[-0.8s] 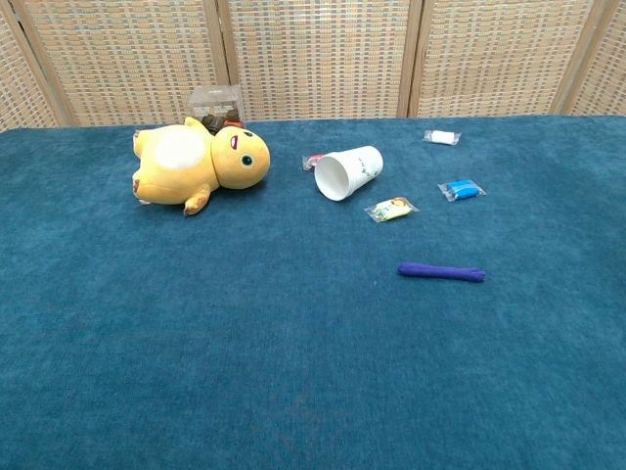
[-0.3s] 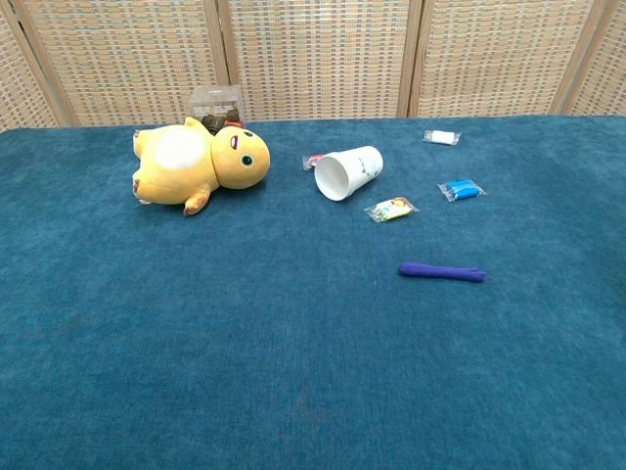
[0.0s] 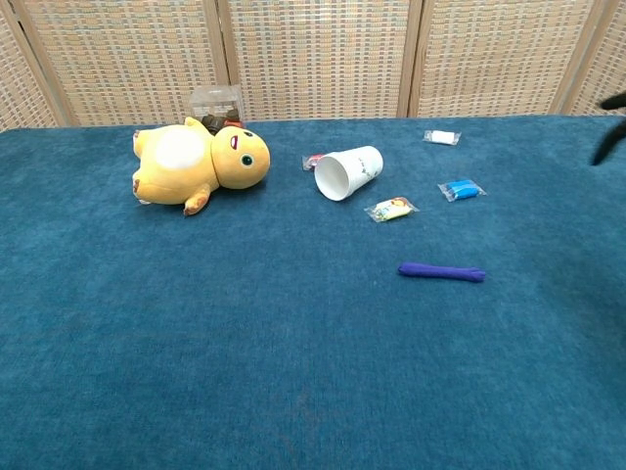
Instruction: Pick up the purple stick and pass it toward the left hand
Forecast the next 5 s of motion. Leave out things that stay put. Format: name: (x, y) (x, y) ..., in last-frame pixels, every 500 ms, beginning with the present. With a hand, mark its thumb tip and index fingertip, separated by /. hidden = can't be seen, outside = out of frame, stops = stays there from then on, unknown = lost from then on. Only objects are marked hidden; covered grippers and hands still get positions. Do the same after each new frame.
purple clay stick: (441, 272) (441, 272) (441, 272) (441, 272) (442, 273) (445, 274) (422, 248) (372, 207) (298, 173) (269, 181) (270, 186)
left robot hand: outside outside outside outside outside outside outside outside (80, 172)/(133, 66) (185, 175)/(221, 118) (217, 197)/(244, 155)
right robot hand: (624, 208)/(595, 164) (504, 235)/(491, 200) (471, 263)/(460, 236) (449, 280)/(441, 261) (446, 281)/(439, 268) (448, 280)/(442, 271) (424, 254)/(419, 245) (375, 213)/(371, 204) (303, 180)/(300, 170) (273, 188)/(271, 178) (274, 193)/(272, 183)

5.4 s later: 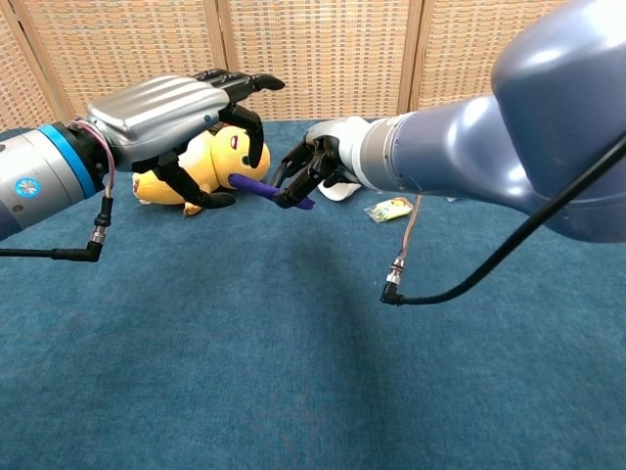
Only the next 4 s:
purple clay stick: (271, 191) (273, 192) (271, 193) (271, 194) (274, 196) (277, 193) (282, 188) (269, 163) (245, 131)
left robot hand: (234, 200)/(254, 166) (244, 202)/(259, 177) (254, 202)/(266, 182) (257, 203)/(267, 186) (260, 201)/(264, 188) (264, 195)/(267, 185) (265, 187)/(267, 178) (253, 161)/(254, 152) (237, 132)/(239, 122)
right robot hand: (275, 198)/(272, 189) (277, 199)/(274, 190) (276, 199)/(273, 191) (276, 201)/(274, 192) (279, 201)/(277, 193) (284, 199)/(282, 191) (294, 197)/(292, 190) (320, 197)/(316, 189) (344, 198)/(338, 189)

